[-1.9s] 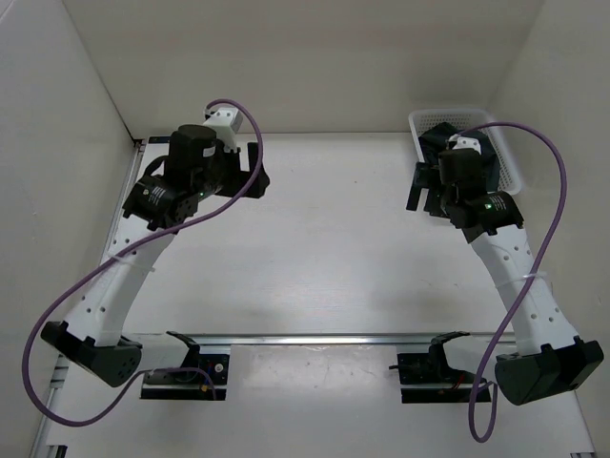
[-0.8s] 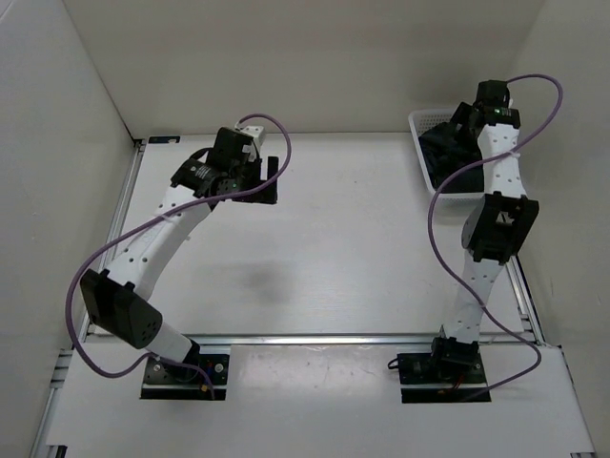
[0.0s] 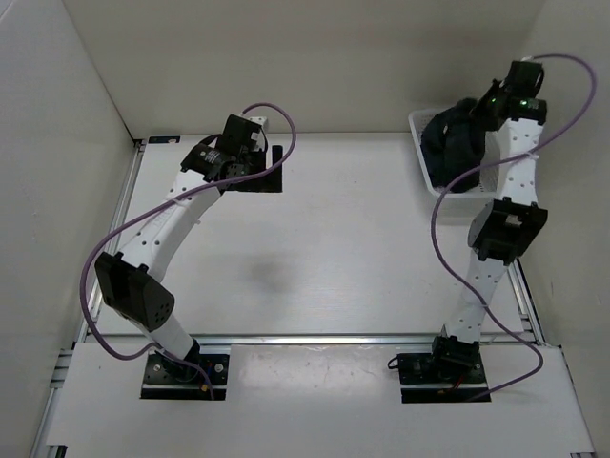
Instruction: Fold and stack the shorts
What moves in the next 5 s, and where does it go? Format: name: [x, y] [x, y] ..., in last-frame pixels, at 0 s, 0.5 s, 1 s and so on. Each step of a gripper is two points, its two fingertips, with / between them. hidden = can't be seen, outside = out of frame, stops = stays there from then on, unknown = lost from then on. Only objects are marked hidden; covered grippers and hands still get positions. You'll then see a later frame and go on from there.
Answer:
dark shorts: [455, 146] [417, 124] [345, 216] [313, 258] [314, 250] [324, 239] [338, 249] [334, 250] [332, 249] [331, 241] [326, 243]
robot's left gripper: [248, 187]/[280, 187] [181, 179]/[213, 166] [191, 189]/[220, 176] [242, 279]/[269, 267] [274, 252]/[275, 251] [345, 177]/[348, 177] [300, 208]/[304, 207] [252, 272]/[280, 262] [269, 263]/[269, 263] [262, 218]/[263, 218] [283, 249]/[307, 246]
robot's right gripper: [470, 115]/[470, 115] [414, 67]/[414, 67] [347, 176]/[371, 181] [317, 244]/[338, 246] [339, 222]/[360, 231] [415, 185]/[440, 198] [413, 229]/[436, 242] [401, 263]/[423, 282] [400, 267]/[405, 272] [403, 230]/[403, 230] [402, 258]/[402, 258]

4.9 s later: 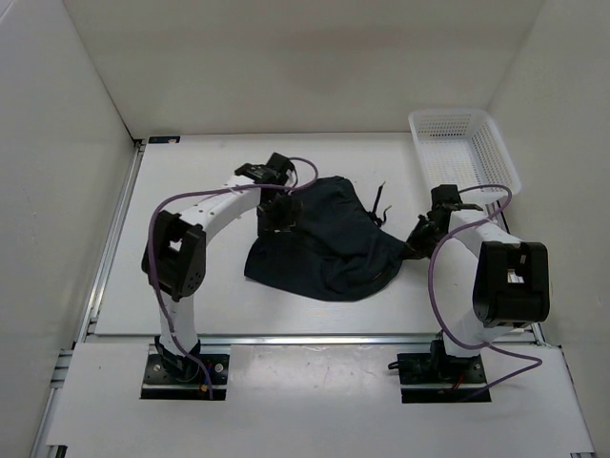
dark shorts: [326, 243] [326, 243] [327, 244] [327, 244] [322, 218] [323, 148] [318, 184] [312, 227] [312, 220] [308, 183] [299, 166]
robot's left gripper: [277, 242]/[301, 238] [292, 252]/[293, 252] [283, 251]/[305, 248] [296, 249]/[296, 249] [271, 220]/[271, 220] [210, 105]/[210, 105] [213, 255]/[231, 240] [213, 274]/[236, 254] [234, 264]/[235, 263] [225, 145]/[225, 145] [205, 184]/[205, 184]
robot's right gripper: [401, 257]/[401, 257] [404, 257]/[404, 257] [405, 256]/[405, 256] [405, 259]/[405, 259] [408, 243]/[408, 243] [410, 106]/[410, 106] [393, 257]/[412, 269] [384, 283]/[400, 300] [378, 281]/[387, 292] [385, 146]/[385, 146] [383, 185]/[383, 185]

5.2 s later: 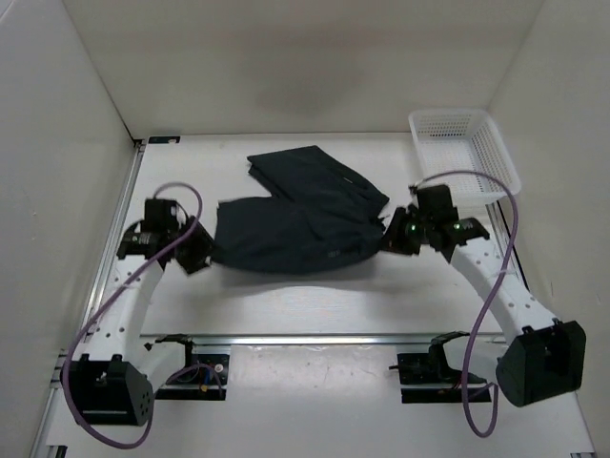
dark shorts: [303, 215] [306, 231] [307, 239] [307, 239] [307, 239] [302, 244] [300, 244] [300, 243] [301, 243] [301, 243] [288, 232]
robot's left gripper: [209, 262]/[223, 248] [207, 206]/[227, 193] [251, 190]/[262, 185] [254, 197]/[270, 191] [268, 192]/[269, 191] [246, 198]/[246, 198] [240, 199]/[240, 199] [236, 189]/[242, 187] [257, 189]/[267, 185] [261, 195]/[261, 195] [223, 172]/[225, 171]
robot's right gripper: [377, 245]/[381, 246] [403, 239]/[403, 240] [391, 212]/[391, 212] [376, 197]/[394, 205] [385, 202]/[385, 202] stops

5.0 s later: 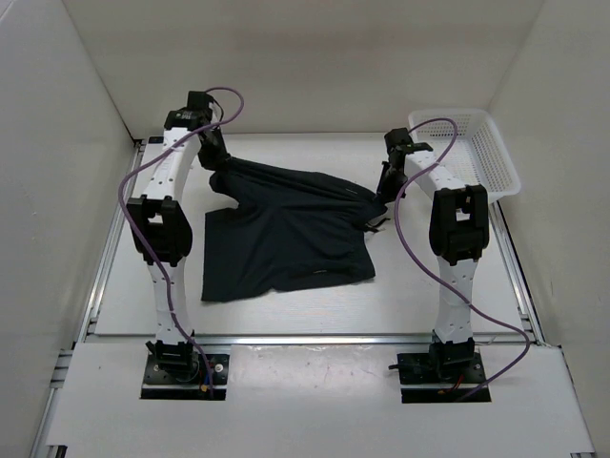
dark shorts: [288, 232] [294, 229] [294, 229] [294, 229] [297, 221] [308, 227] [303, 229] [314, 228] [322, 227] stops
robot's left gripper: [225, 171]/[226, 171] [198, 195]/[222, 186] [189, 283]/[213, 264] [213, 280]/[213, 280] [211, 255]/[211, 255] [206, 238]/[206, 238] [208, 214]/[208, 214] [248, 150]/[270, 139] [212, 213]/[239, 200] [230, 234]/[253, 224] [244, 220]/[244, 220]
robot's right gripper: [384, 203]/[384, 203] [374, 183]/[397, 191] [372, 232]/[401, 242] [361, 281]/[382, 303] [355, 271]/[355, 271] [392, 268]/[392, 268] [405, 280]/[405, 280] [404, 228]/[426, 245] [390, 270]/[416, 290] [362, 262]/[383, 281] [347, 268]/[377, 275]

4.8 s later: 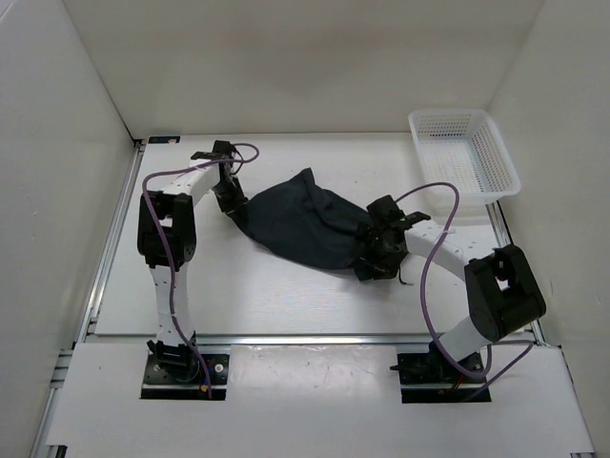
dark shorts: [322, 227] [314, 222] [304, 214] [292, 201] [301, 234] [301, 234] [302, 234] [302, 234] [302, 232] [302, 209] [301, 195]
robot's left gripper: [244, 220]/[245, 219] [240, 217]/[240, 217] [234, 198]/[234, 198] [219, 194]/[219, 194] [201, 226]/[226, 211] [208, 241]/[232, 228] [222, 236]/[222, 236] [220, 234]/[220, 234] [220, 232]/[220, 232] [216, 214]/[216, 214] [210, 173]/[210, 173]
robot's right gripper: [348, 264]/[374, 276] [343, 274]/[369, 272] [359, 262]/[359, 262] [380, 239]/[380, 239] [363, 273]/[397, 271] [377, 265]/[400, 286] [369, 259]/[391, 280] [365, 273]/[372, 304] [356, 270]/[360, 297] [384, 232]/[384, 232] [389, 189]/[389, 189]

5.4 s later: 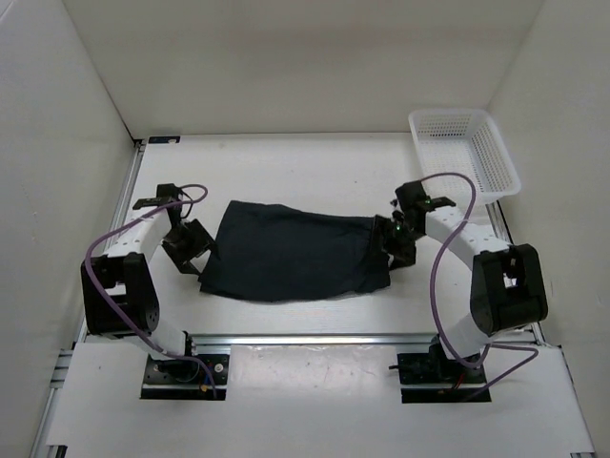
dark shorts: [294, 254] [294, 258] [294, 257] [296, 251] [302, 247] [324, 269] [324, 267] [324, 267] [324, 265] [334, 254] [334, 254]
robot's left gripper: [201, 272]/[218, 258] [191, 241]/[213, 227] [210, 278]/[227, 265] [220, 242]/[220, 242] [301, 218]/[301, 218] [297, 244]/[329, 246] [232, 229]/[257, 219] [206, 229]/[232, 216] [207, 231]/[231, 219] [220, 238]/[245, 227] [238, 243]/[263, 234]
robot's right gripper: [366, 259]/[389, 267] [383, 245]/[407, 255] [383, 246]/[408, 256] [384, 245]/[409, 255] [391, 243]/[416, 253] [397, 252]/[421, 263] [318, 245]/[347, 238] [299, 255]/[318, 249] [338, 236]/[338, 236] [374, 206]/[399, 206] [355, 224]/[355, 224]

